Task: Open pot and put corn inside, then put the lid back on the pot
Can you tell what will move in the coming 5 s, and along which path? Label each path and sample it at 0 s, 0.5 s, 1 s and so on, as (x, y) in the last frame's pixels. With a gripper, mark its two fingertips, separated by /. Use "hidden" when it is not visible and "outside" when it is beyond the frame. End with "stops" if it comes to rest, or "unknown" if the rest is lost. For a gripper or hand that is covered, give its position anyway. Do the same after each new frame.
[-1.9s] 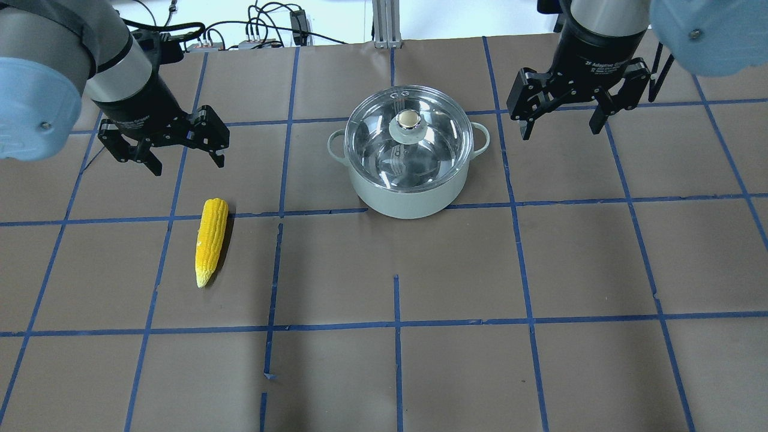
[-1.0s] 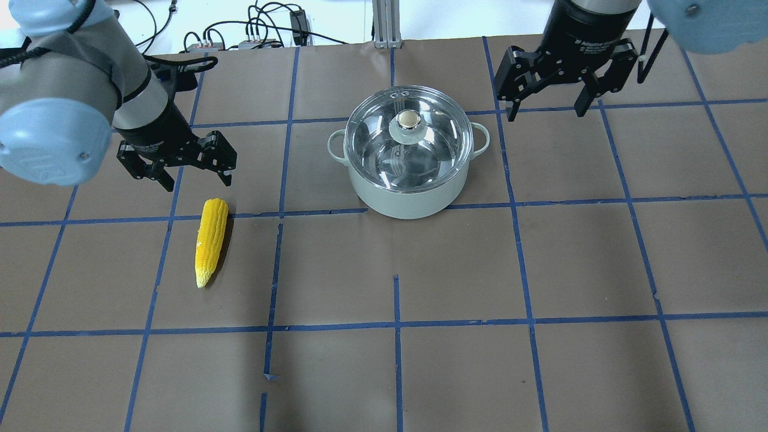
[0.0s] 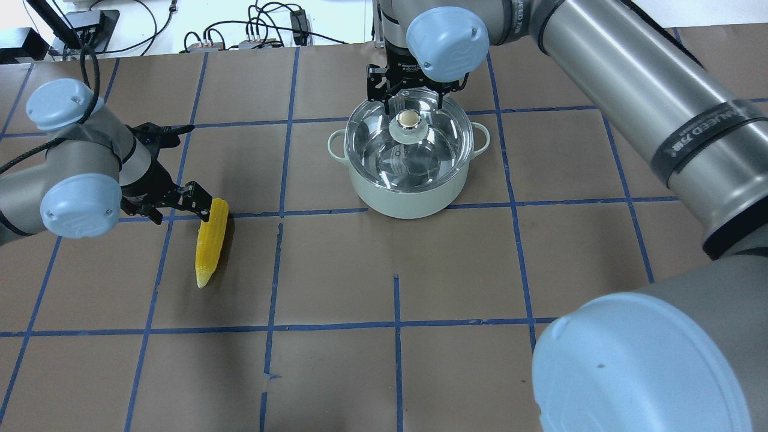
yellow corn cob: (211, 241) (211, 242) (210, 242) (207, 243) (206, 241) (221, 211) (236, 181) (275, 162) (330, 149) (385, 137) (398, 130)
glass pot lid: (408, 138) (408, 138) (408, 138) (407, 136) (412, 132) (478, 116) (544, 101) (576, 97) (587, 100) (597, 103) (600, 101)
robot's left gripper: (161, 220)/(204, 217) (172, 225)/(214, 222) (178, 230)/(220, 226) (183, 229)/(221, 225) (193, 225)/(209, 223) (173, 209)/(184, 207) (199, 166)/(210, 164) (298, 138)/(309, 136) (366, 113)/(377, 112) (386, 113)/(396, 113) (389, 112)/(401, 111)
robot's right gripper: (392, 113)/(440, 107) (386, 123)/(433, 118) (393, 127)/(436, 122) (397, 133)/(424, 130) (396, 121)/(422, 118) (432, 97)/(459, 94) (535, 78)/(562, 75) (586, 90)/(611, 87) (595, 91)/(620, 88) stops

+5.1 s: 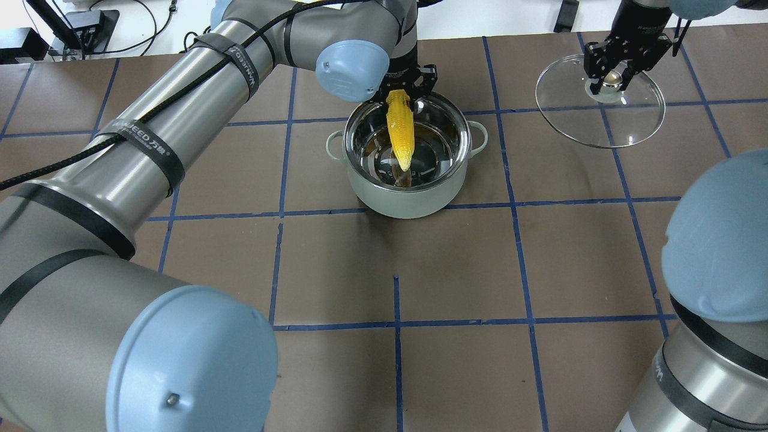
yellow corn cob: (400, 128) (403, 147) (407, 148) (412, 147) stops
glass pot lid: (600, 101) (599, 99) (557, 96) (486, 101) (425, 119) (403, 132) (404, 133) stops
robot's left gripper: (387, 110)/(406, 108) (362, 103)/(407, 100) (285, 92)/(333, 93) (200, 130)/(252, 131) (161, 146)/(216, 146) (139, 139)/(199, 141) (147, 145)/(205, 146) (160, 168)/(217, 169) (175, 171)/(231, 173) (182, 156)/(238, 156) (179, 160)/(236, 159)
robot's right gripper: (599, 89)/(624, 85) (598, 87)/(623, 84) (581, 71)/(608, 67) (484, 80)/(512, 77) (409, 109)/(436, 108) (388, 125)/(414, 125) (396, 123)/(421, 123) (396, 126)/(422, 126) stops

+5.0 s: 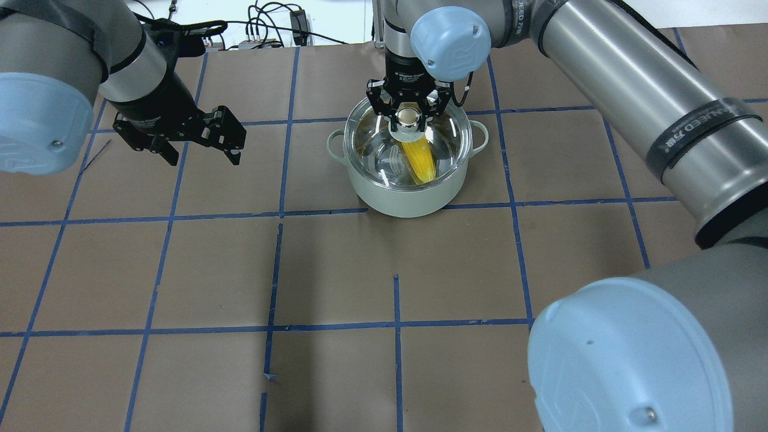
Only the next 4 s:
robot's right gripper: (398, 130)/(424, 130) (391, 116)/(438, 116) (449, 84)/(501, 79) (544, 94)/(608, 82) (546, 132)/(611, 120) (533, 111)/(597, 101) (525, 108)/(589, 99) (524, 111)/(588, 103) (526, 122)/(590, 114)

